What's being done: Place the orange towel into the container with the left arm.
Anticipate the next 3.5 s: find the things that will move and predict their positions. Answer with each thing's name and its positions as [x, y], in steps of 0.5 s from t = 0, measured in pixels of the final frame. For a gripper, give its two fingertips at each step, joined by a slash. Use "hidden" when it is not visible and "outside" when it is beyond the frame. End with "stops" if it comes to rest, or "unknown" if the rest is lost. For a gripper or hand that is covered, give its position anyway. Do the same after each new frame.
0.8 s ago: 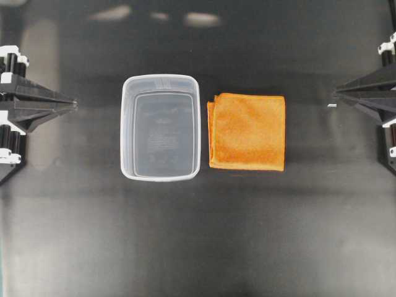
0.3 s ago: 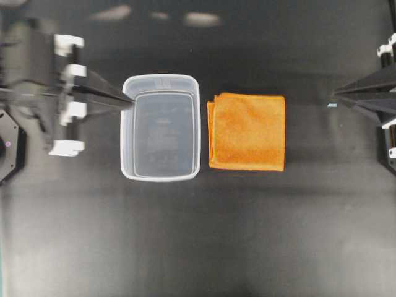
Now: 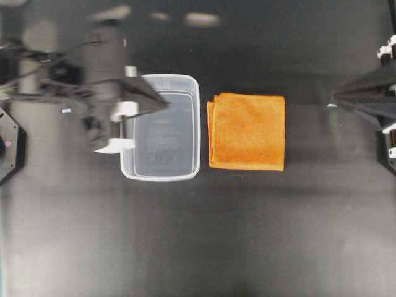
orange towel: [247, 132] [247, 132] [247, 132] [244, 131] [220, 122] [189, 116] [159, 117] [160, 118]
robot's left gripper: [166, 100]/[167, 105] [232, 85]/[233, 131] [257, 107]/[256, 145] [247, 121]/[247, 145] [263, 115]/[263, 122] [182, 109]/[181, 116] [155, 115]/[155, 121] [160, 104]/[159, 128]
robot's right gripper: [339, 105]/[337, 88] [378, 111]/[371, 52] outside/[392, 46] outside/[392, 46] [395, 108]/[387, 49] [391, 110]/[383, 52] [391, 111]/[383, 54] [392, 114]/[383, 56]

